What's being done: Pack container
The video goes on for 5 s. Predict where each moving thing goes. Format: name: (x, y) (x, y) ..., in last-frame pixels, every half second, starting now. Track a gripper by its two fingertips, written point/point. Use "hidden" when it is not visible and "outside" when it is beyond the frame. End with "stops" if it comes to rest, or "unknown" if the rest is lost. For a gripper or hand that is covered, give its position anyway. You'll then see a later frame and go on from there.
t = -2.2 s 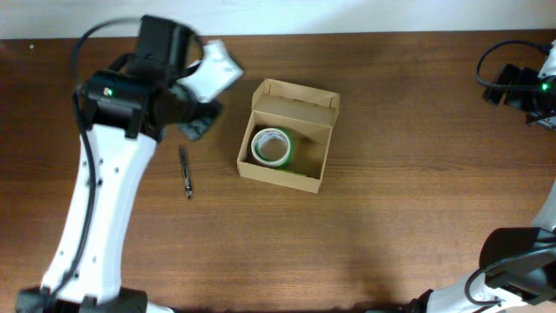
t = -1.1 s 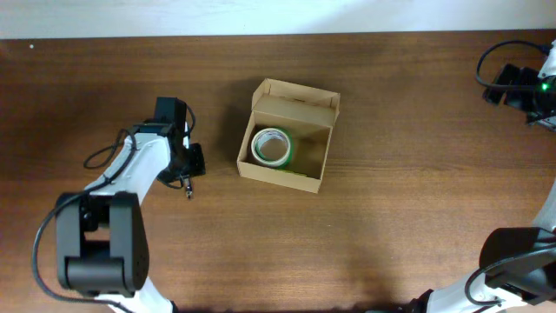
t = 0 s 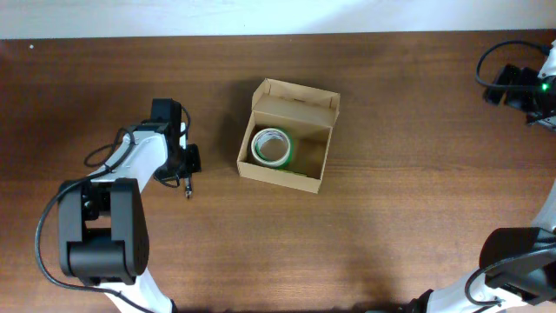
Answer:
black pen: (187, 172) (176, 106) hidden hidden (285, 163) hidden (275, 175) stops
robot's left gripper: (187, 173)/(188, 173) (188, 72)/(188, 72) (285, 128)/(285, 128) (284, 157)/(284, 157) (282, 167)/(282, 167) (284, 146)/(283, 174) (208, 47)/(234, 85) (128, 80)/(165, 87) (155, 94)/(155, 94) (159, 101)/(159, 101) (206, 115)/(206, 115)
robot's right gripper: (486, 95)/(530, 115) (486, 95)/(530, 115) (486, 95)/(530, 115) (486, 95)/(530, 115) (486, 95)/(530, 115) (486, 95)/(530, 115) (488, 81)/(532, 101) (459, 87)/(459, 87) (364, 125)/(364, 125) (325, 117)/(325, 117) (345, 113)/(345, 113)

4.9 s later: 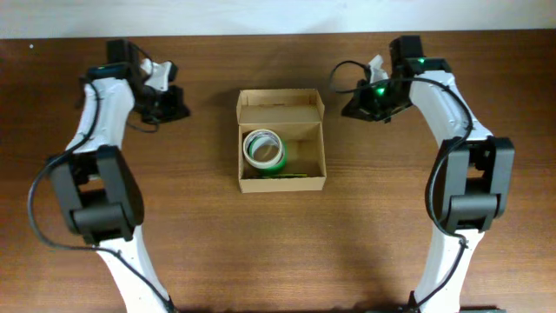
cardboard box with lid: (281, 141) (282, 140) (283, 134) (282, 124) (276, 137) (275, 156) stops
robot's left gripper: (191, 113)/(191, 113) (245, 121)/(245, 121) (253, 104)/(253, 104) (255, 92)/(255, 92) (252, 80)/(252, 80) (242, 117)/(242, 117) (230, 142)/(230, 142) (236, 168)/(236, 168) (230, 152)/(235, 154) (105, 66)/(139, 71) (70, 139)/(121, 138)
robot's right gripper: (343, 113)/(343, 113) (339, 118)/(340, 118) (318, 118)/(318, 118) (314, 109)/(314, 109) (320, 96)/(320, 96) (318, 129)/(318, 129) (312, 150)/(312, 150) (312, 176)/(312, 176) (321, 166)/(321, 166) (405, 79)/(405, 79) (494, 209)/(495, 209)

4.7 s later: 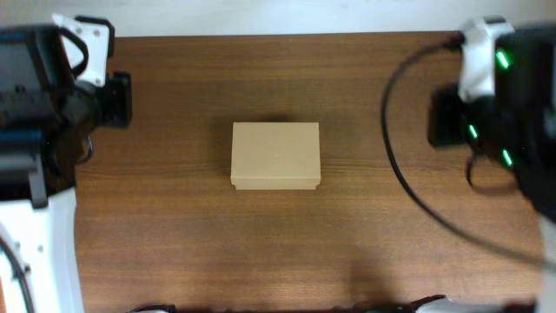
robot's left gripper: (94, 78)/(128, 82) (78, 181)/(129, 177) (98, 184)/(154, 178) (98, 184)/(154, 178) (98, 184)/(154, 178) (98, 184)/(154, 178) (99, 185)/(155, 180) (99, 185)/(155, 180) (99, 185)/(155, 180) (70, 169)/(133, 157) (92, 190)/(148, 178)
robot's right gripper: (438, 96)/(438, 96) (519, 262)/(519, 262) (476, 252)/(547, 257) (477, 252)/(548, 257) (490, 216)/outside (435, 206)/(481, 222) (413, 203)/(454, 217) (422, 203)/(462, 220) stops

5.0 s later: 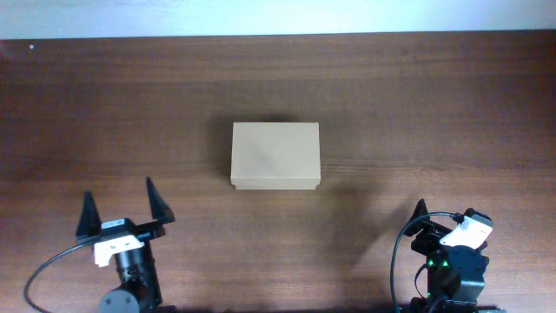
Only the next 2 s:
robot's left gripper: (92, 190)/(148, 178) (108, 191)/(161, 182) (121, 199)/(170, 191) stops

